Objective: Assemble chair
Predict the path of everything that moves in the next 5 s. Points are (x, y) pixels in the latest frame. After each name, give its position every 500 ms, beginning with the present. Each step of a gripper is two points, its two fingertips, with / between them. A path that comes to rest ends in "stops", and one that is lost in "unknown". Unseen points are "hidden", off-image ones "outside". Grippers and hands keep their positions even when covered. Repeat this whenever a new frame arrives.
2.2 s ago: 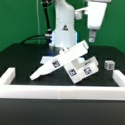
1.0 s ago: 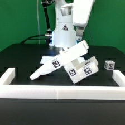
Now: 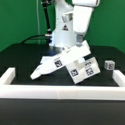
white chair assembly: (70, 62) (74, 62) (79, 62) stops
gripper: (79, 46)/(80, 42) (84, 48)/(85, 44) (89, 53)/(91, 48) (91, 50)/(92, 46) (91, 44)/(93, 41) (88, 42)/(97, 40) (88, 40)/(103, 40) (94, 41)/(111, 41) (100, 44)/(116, 43) (102, 47)/(119, 46) (105, 56)/(120, 55)

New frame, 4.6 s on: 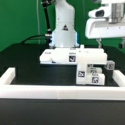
small white cube nut: (110, 65) (110, 65) (110, 65) (110, 65) (112, 65) (111, 62) (108, 51) (103, 40) (99, 40) (93, 39) (88, 38)
gripper: (103, 49)/(119, 48) (105, 58)/(120, 57) (104, 62)/(119, 61) (105, 65)/(119, 64) (109, 64)/(115, 64) (108, 62)/(115, 62) (107, 49)/(114, 48) (97, 39)/(104, 38) (95, 39)/(102, 39) (88, 38)/(95, 37) (86, 38)/(93, 37)

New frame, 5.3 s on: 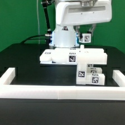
small white cube nut: (85, 38) (82, 40) (83, 41) (84, 42) (84, 43) (84, 43) (84, 43) (84, 43) (85, 43) (86, 43) (87, 43)
gripper: (79, 37)/(86, 37) (78, 40)/(85, 39) (79, 40)/(86, 39) (79, 43)/(86, 42) (80, 43)/(87, 42) (80, 43)/(87, 42) (79, 42)/(87, 42) (80, 42)/(88, 42) (81, 42)/(89, 43) (84, 42)/(90, 43) (84, 41)/(93, 44)

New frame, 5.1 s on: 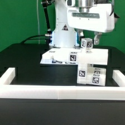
white chair assembly: (82, 62) (82, 62) (82, 62) (82, 62) (82, 62) (82, 62) (83, 62) (84, 62) stops
small white cube nut: (87, 43) (87, 43) (87, 43) (87, 43) (87, 43) (88, 43) (89, 43) (90, 43) (91, 43) stops
gripper: (84, 41)/(93, 43) (80, 42)/(98, 43) (80, 43)/(99, 42) (81, 44)/(97, 41) (84, 43)/(93, 42) (85, 43)/(92, 42) (86, 43)/(94, 43) (87, 42)/(94, 43) (88, 42)/(94, 43) (88, 42)/(97, 44) (85, 42)/(101, 44)

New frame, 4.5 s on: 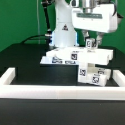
small white cube nut: (92, 44) (92, 44) (92, 44) (92, 44) (92, 44) (92, 44) (93, 43) (94, 43) stops
gripper: (88, 42)/(97, 44) (85, 42)/(101, 44) (84, 43)/(102, 43) (85, 45)/(102, 43) (85, 45)/(100, 43) (89, 45)/(96, 44) (90, 44)/(98, 44) (91, 44)/(98, 44) (91, 44)/(98, 45) (92, 44)/(97, 45) (91, 43)/(104, 45)

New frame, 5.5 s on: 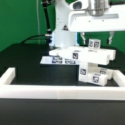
gripper: (88, 44)/(107, 44) (87, 45)/(105, 43) (90, 45)/(101, 43) (92, 45)/(99, 44) (91, 44)/(99, 45) (91, 44)/(98, 45) (92, 44)/(97, 45) (93, 44)/(97, 46) (89, 44)/(104, 46) (88, 44)/(106, 44) (88, 45)/(105, 44)

